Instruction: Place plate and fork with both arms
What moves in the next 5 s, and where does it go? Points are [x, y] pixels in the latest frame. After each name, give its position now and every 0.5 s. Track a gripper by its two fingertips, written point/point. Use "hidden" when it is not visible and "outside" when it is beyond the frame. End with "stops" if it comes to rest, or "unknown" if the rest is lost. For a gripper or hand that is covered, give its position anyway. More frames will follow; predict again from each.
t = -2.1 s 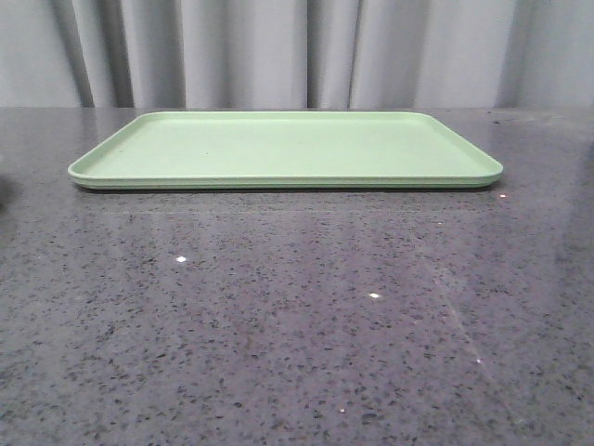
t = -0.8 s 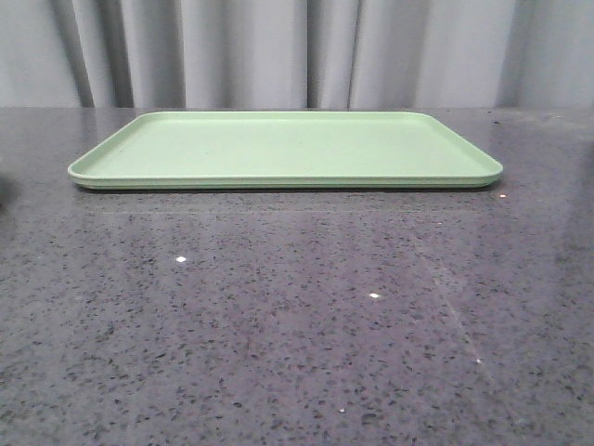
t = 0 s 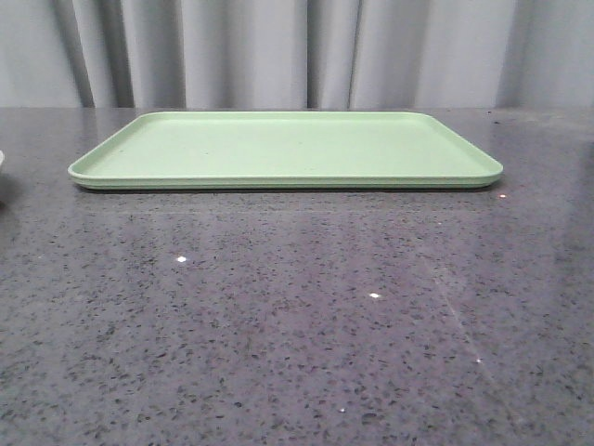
pale pink plate: [1, 159] [2, 159] hidden [12, 93] [42, 13] [147, 33] [264, 85] [295, 125] [294, 133] [295, 134] [296, 138]
yellow fork: hidden hidden hidden hidden hidden [218, 28] [298, 79] [324, 121] [323, 130] [323, 130] [324, 136]
light blue spoon: hidden hidden hidden hidden hidden [164, 30] [250, 81] [279, 122] [278, 129] [279, 130] [280, 134]
robot's left gripper: outside outside outside outside outside [21, 18]/[23, 16] [184, 86]/[186, 85] [211, 128]/[213, 126] [210, 133]/[212, 132] [211, 138]/[213, 137] [202, 148]/[224, 133]

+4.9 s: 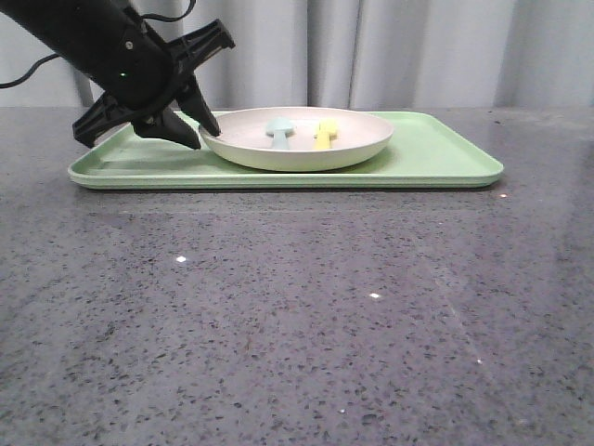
robot's left gripper: [205, 146]/[221, 135] [185, 102]/[218, 78] [16, 6]/outside outside outside stops
robot's right gripper: outside outside outside outside outside outside outside [323, 4]/[376, 13] [290, 107]/[339, 110] [291, 131]/[339, 132] [290, 148]/[338, 148]

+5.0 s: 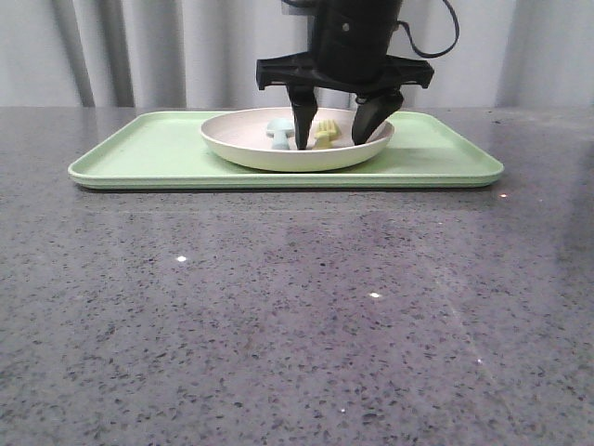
yellow fork: [324, 136] [331, 137] [340, 109] [349, 81] [414, 55] [448, 82] [438, 118] [427, 137] [421, 149] [415, 153] [413, 155]
robot's right gripper: [290, 148]/[338, 148] [305, 148]/[324, 148] [308, 147]/[316, 148] [311, 108]/[319, 108] [400, 50]/[408, 51] [436, 120]/[444, 122] [405, 133]/[413, 135] [401, 150]/[409, 152] [400, 162]/[409, 164] [399, 162]/[410, 165] [390, 158]/[417, 165]

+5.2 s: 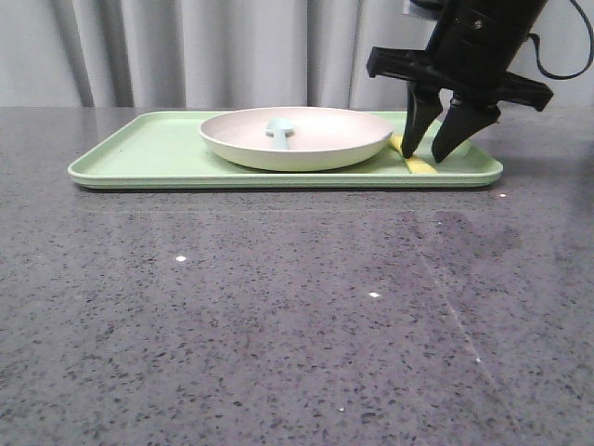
robot's right gripper: [396, 156]/[423, 162] [454, 10]/[484, 15] outside outside outside stops

